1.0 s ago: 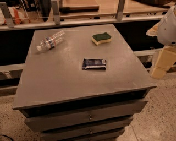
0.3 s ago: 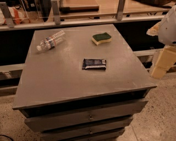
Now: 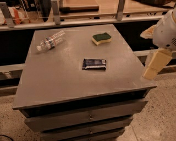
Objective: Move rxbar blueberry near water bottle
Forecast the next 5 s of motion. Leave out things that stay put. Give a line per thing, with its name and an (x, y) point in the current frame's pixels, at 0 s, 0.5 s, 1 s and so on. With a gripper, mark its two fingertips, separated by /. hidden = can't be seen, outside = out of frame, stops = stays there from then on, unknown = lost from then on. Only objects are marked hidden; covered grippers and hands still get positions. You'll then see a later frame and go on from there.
robot gripper: (144, 82)/(141, 36) (131, 82)/(132, 39) (120, 82)/(124, 43) (116, 81)/(121, 43) (112, 79)/(117, 42) (108, 75)/(114, 41) (105, 72)/(110, 40) (102, 72)/(106, 42) (99, 72)/(102, 44) (97, 73)/(100, 48) (95, 70)/(97, 54)

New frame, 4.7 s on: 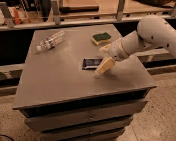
dark blue rxbar snack bar: (94, 64) (94, 64) (93, 62) (92, 58) (89, 53) (85, 46) (80, 42) (74, 40) (70, 40) (67, 40) (65, 43)
robot gripper: (97, 73)/(100, 50) (95, 69)/(96, 56) (93, 64)/(94, 57) (91, 58)/(92, 55) (87, 52)/(88, 50) (83, 45)/(84, 43) (78, 41)/(79, 39) (72, 40)/(73, 37) (68, 39)/(69, 37) (64, 39)/(65, 36) (62, 42)/(65, 35)

